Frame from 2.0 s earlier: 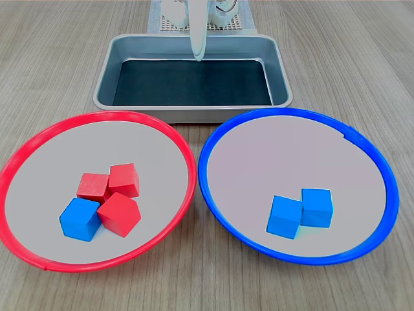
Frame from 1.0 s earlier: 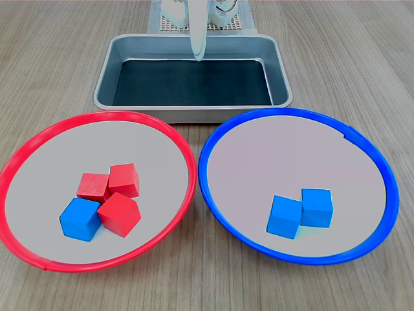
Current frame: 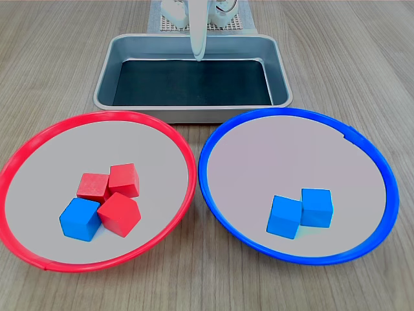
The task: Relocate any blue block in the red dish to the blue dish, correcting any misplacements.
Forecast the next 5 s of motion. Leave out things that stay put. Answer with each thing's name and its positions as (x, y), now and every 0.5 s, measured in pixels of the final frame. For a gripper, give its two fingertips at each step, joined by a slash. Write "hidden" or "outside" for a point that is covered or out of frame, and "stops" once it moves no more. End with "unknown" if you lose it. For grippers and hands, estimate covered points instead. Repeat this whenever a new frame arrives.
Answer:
blue cube: (80, 220) (80, 220) (80, 220) (80, 220) (80, 220) (80, 220) (80, 220) (84, 220) (85, 220) (85, 220) (91, 210)
red cube: (94, 189) (94, 189) (94, 189) (94, 189) (94, 189) (94, 189) (94, 189) (102, 185) (118, 186) (124, 187) (127, 186)
red cube: (124, 181) (124, 181) (124, 181) (124, 181) (124, 181) (124, 181) (124, 181) (129, 181) (144, 181) (150, 182) (153, 183)
white robot gripper: (199, 60)/(197, 55) (199, 60)/(197, 55) (191, 50)/(188, 44) (134, 46)/(128, 37) (45, 108)/(29, 105) (37, 156)/(14, 160) (53, 197)/(23, 206) (69, 205)/(42, 225) (86, 205)/(56, 235) (92, 206)/(64, 239) (98, 202)/(74, 230)

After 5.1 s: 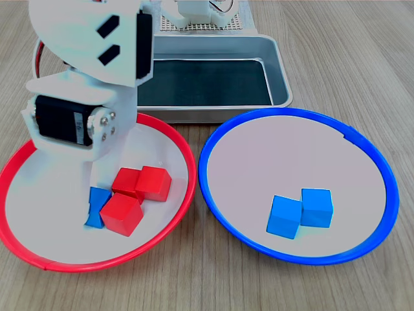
blue cube: (92, 207) (92, 178) (110, 148) (210, 127) (298, 148) (286, 169) (280, 178) (278, 181) stops
white robot gripper: (99, 201)/(76, 227) (98, 172)/(73, 197) (115, 143)/(92, 166) (209, 125)/(205, 147) (290, 142)/(302, 167) (279, 158)/(287, 181) (263, 143)/(269, 156) (226, 91)/(228, 91) (197, 50)/(195, 45) (198, 59)/(196, 53) (201, 62)/(198, 56)

